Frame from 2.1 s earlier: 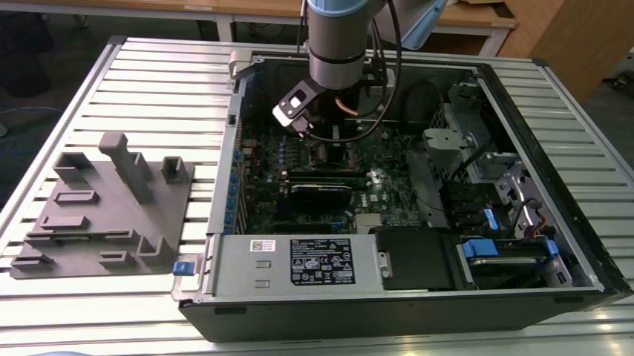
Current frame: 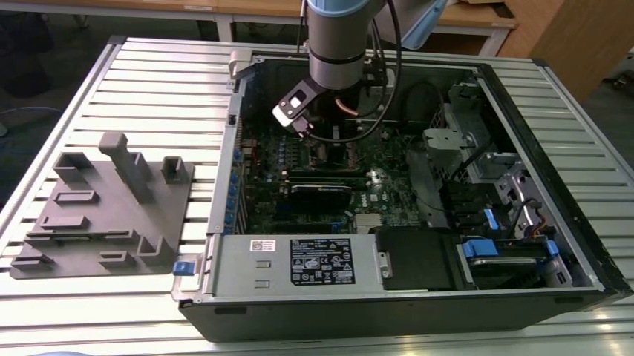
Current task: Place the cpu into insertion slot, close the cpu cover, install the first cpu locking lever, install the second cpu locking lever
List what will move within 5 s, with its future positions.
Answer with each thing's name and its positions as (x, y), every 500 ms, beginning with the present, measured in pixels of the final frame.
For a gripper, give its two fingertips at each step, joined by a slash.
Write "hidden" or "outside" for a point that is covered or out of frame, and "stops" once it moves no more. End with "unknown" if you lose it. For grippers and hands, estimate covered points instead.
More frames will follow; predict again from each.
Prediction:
gripper: (332, 173)/(330, 151) (333, 171)/(330, 149) (333, 168)/(331, 147) (333, 167)/(331, 146) (333, 167)/(331, 146) (333, 165)/(331, 149) (333, 161)/(332, 153) stops

